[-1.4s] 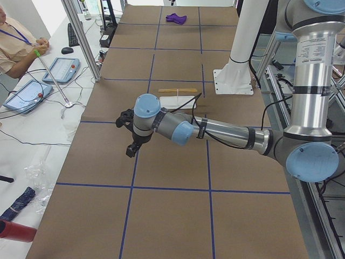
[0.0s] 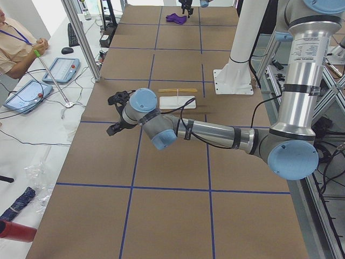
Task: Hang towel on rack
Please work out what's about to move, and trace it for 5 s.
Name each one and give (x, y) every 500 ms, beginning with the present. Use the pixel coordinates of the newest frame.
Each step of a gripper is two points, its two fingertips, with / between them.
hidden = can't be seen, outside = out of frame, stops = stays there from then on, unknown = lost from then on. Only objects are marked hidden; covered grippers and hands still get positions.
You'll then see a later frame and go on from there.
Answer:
purple towel: (176, 19) (176, 19) (176, 19) (175, 19) (174, 18) (171, 19) (158, 27) (161, 40) (164, 52) (167, 57) (169, 60)
robot's left gripper: (113, 133)/(129, 124) (112, 132)/(129, 124) (113, 133)/(129, 124) (112, 133)/(129, 124) (113, 132)/(129, 124) (112, 129)/(128, 119) (118, 117)/(130, 105) (129, 86)/(133, 72) (143, 73)/(142, 61) (154, 73)/(151, 64) (163, 67)/(159, 59)
robot's right gripper: (188, 19)/(183, 15) (188, 19)/(184, 16) (186, 19)/(183, 16) (185, 19)/(184, 18) (182, 18)/(182, 17) (171, 12)/(171, 12) (160, 7)/(160, 7) (159, 16)/(158, 16) (164, 29)/(164, 29) (169, 37)/(169, 37) (172, 39)/(172, 39)

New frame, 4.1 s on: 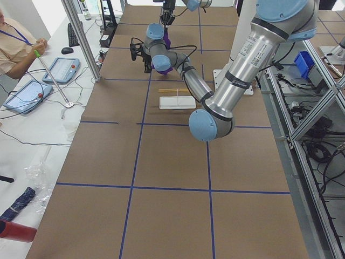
purple towel: (165, 54) (167, 58) (169, 61) (170, 62) (171, 62) (170, 63) (171, 71) (172, 81) (173, 89) (171, 90) (171, 92)
robot's left gripper: (145, 73)/(144, 61) (156, 72)/(153, 63) (164, 66)/(160, 58) (166, 64)/(163, 57) (166, 61)/(165, 61) (166, 61)/(166, 61) (167, 65)/(167, 64) (169, 74)/(169, 74) (169, 93)/(169, 92) (167, 99)/(168, 99) (164, 105)/(166, 97)
robot's right gripper: (165, 32)/(165, 32) (170, 37)/(170, 37) (173, 40)/(173, 40) (174, 40)/(174, 40) (174, 40)/(174, 40) (175, 40)/(175, 40) (180, 40)/(171, 38) (170, 37)/(163, 32) (166, 26)/(158, 20) (167, 21)/(159, 15) (169, 17)/(162, 11)

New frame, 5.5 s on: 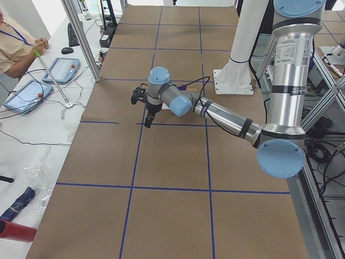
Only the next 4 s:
robot's left gripper: (148, 128)/(154, 115) (146, 170)/(153, 154) (157, 187)/(163, 168) (155, 186)/(161, 167) (153, 189)/(159, 171) (159, 188)/(164, 169) (161, 185)/(166, 166) stops

